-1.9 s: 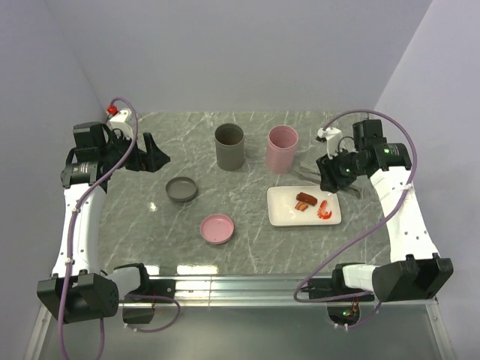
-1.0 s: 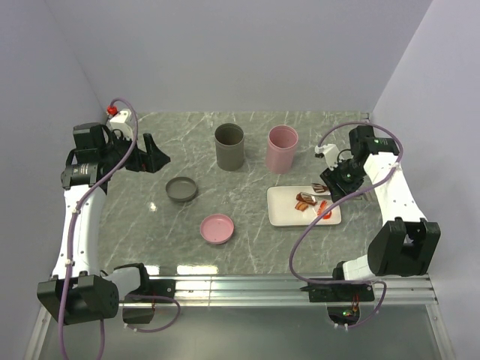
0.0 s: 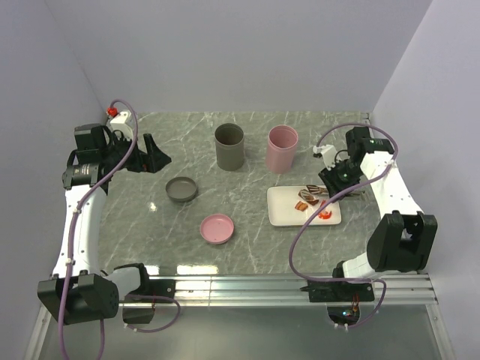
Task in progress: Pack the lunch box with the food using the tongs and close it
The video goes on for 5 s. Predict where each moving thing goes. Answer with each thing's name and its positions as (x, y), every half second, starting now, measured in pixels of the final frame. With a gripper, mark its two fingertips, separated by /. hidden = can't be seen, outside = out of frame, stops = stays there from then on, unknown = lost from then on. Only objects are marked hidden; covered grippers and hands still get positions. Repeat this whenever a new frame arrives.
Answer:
metal tongs: (331, 193) (329, 196) (328, 187) (303, 160) (262, 133) (257, 129) (255, 131) (255, 133) (300, 171) (321, 206) (327, 206)
dark red sausage: (308, 197) (306, 198) (303, 186) (274, 154) (232, 126) (228, 122) (229, 126) hidden hidden hidden hidden
robot's right gripper: (332, 201)/(338, 195) (331, 206)/(335, 202) (332, 197)/(336, 193) (296, 156)/(299, 151) (261, 139)/(265, 135) (255, 136)/(259, 132) (254, 139)/(259, 134) (253, 140)/(260, 134) (300, 179)/(308, 172) (320, 214)/(328, 207) (327, 214)/(336, 207)

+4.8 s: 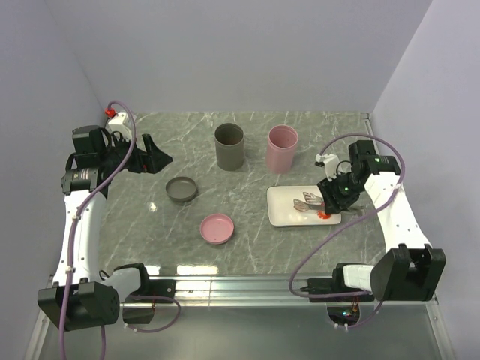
metal tongs: (327, 205) (328, 206) (326, 205) (325, 207) (326, 210) (325, 206) (309, 183) (277, 152) (254, 132) (260, 138) (288, 158)
orange-brown meat piece: (301, 206) (301, 206) (301, 206) (301, 205) (302, 204) (301, 201) (279, 175) (249, 143) (228, 123) hidden hidden
robot's right gripper: (326, 213)/(335, 207) (326, 214)/(336, 208) (325, 213)/(334, 207) (324, 216)/(333, 209) (324, 216)/(332, 210) (324, 214)/(329, 209) (310, 191)/(315, 186) (269, 144)/(274, 139) (253, 138)/(258, 134) (251, 139)/(259, 132) (288, 164)/(298, 157)

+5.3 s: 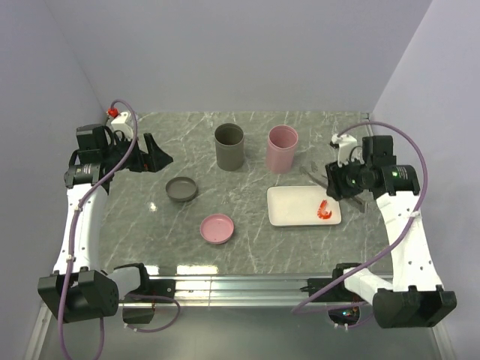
metal tongs: (335, 188) (342, 205) (340, 210) (336, 210) (336, 205) (332, 187) (302, 141) (263, 124) (252, 130) (251, 130) (254, 128)
red shrimp: (324, 211) (324, 211) (324, 211) (323, 209) (319, 204) (308, 182) (272, 133) (236, 121) (227, 128) (226, 129) hidden
robot's right gripper: (328, 192)/(339, 187) (338, 210)/(349, 208) (337, 217)/(349, 215) (333, 217)/(342, 216) (334, 214)/(339, 213) (331, 194)/(336, 192) (295, 144)/(300, 141) (255, 128)/(259, 126) (249, 135)/(252, 132) (247, 136)/(252, 133) (248, 133)/(254, 129)

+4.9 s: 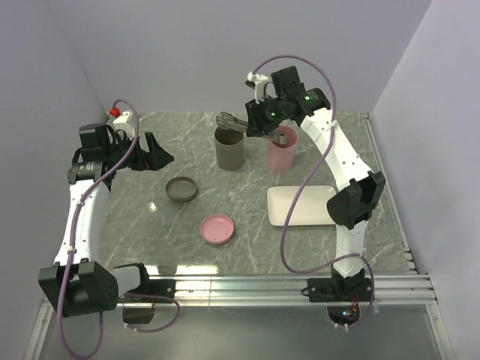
metal tongs: (251, 129) (289, 135) (349, 159) (347, 162) (346, 167) (346, 172) (346, 177) stops
robot's left gripper: (153, 156)/(173, 157) (153, 155)/(172, 157) (152, 155)/(172, 156) (151, 153)/(171, 156) (151, 154)/(172, 157) (152, 155)/(172, 157) (152, 155)/(172, 157) (154, 160)/(173, 162) (149, 167)/(167, 166) (143, 172)/(159, 167) (143, 173)/(159, 167)
robot's right gripper: (247, 135)/(253, 131) (305, 123)/(314, 119) (342, 161)/(351, 161) (343, 167)/(352, 167) (339, 182)/(350, 182) (339, 188)/(354, 187) (339, 176)/(358, 174) (333, 141)/(353, 137) (248, 158)/(261, 138) (197, 201)/(196, 176) (186, 206)/(184, 184)

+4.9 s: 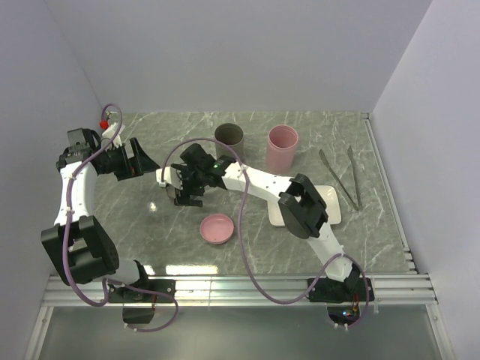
round grey lid: (181, 189) (181, 189) (182, 189) (185, 177) (201, 126) (225, 118) (231, 120) (230, 121) (227, 124) (226, 121) (222, 114)
robot's left gripper: (143, 173)/(159, 167) (142, 173)/(158, 167) (142, 173)/(158, 167) (139, 164)/(155, 161) (132, 131)/(152, 146) (172, 111)/(186, 137) (204, 107)/(212, 125) (213, 106)/(220, 122) (216, 111)/(221, 124) (219, 121)/(219, 121) (217, 91)/(217, 91)
robot's right gripper: (186, 206)/(184, 183) (187, 204)/(186, 190) (188, 201)/(187, 198) (185, 199)/(185, 199) (201, 121)/(201, 121) (229, 111)/(229, 111) (242, 108)/(242, 108) (236, 112)/(236, 112) (232, 114)/(232, 114) (232, 114)/(232, 114) (264, 101)/(264, 115)

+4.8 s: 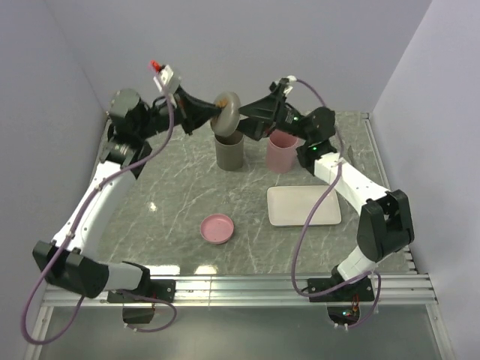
round grey lid: (226, 114) (217, 113) (225, 126) (228, 132) (229, 134) (229, 135) (227, 137) stops
robot's left gripper: (219, 107)/(219, 107) (215, 104)/(215, 104) (224, 121)/(225, 121) (231, 129)/(233, 130) (231, 128)/(233, 130) (232, 127)/(234, 129) (227, 131)/(230, 133) (224, 131)/(229, 134) stops
robot's right gripper: (239, 109)/(232, 123) (287, 105)/(294, 116) (298, 119)/(316, 119) (301, 124)/(320, 122) (300, 125)/(319, 123) (299, 125)/(317, 123) (298, 126)/(317, 124) (298, 126)/(316, 124) stops

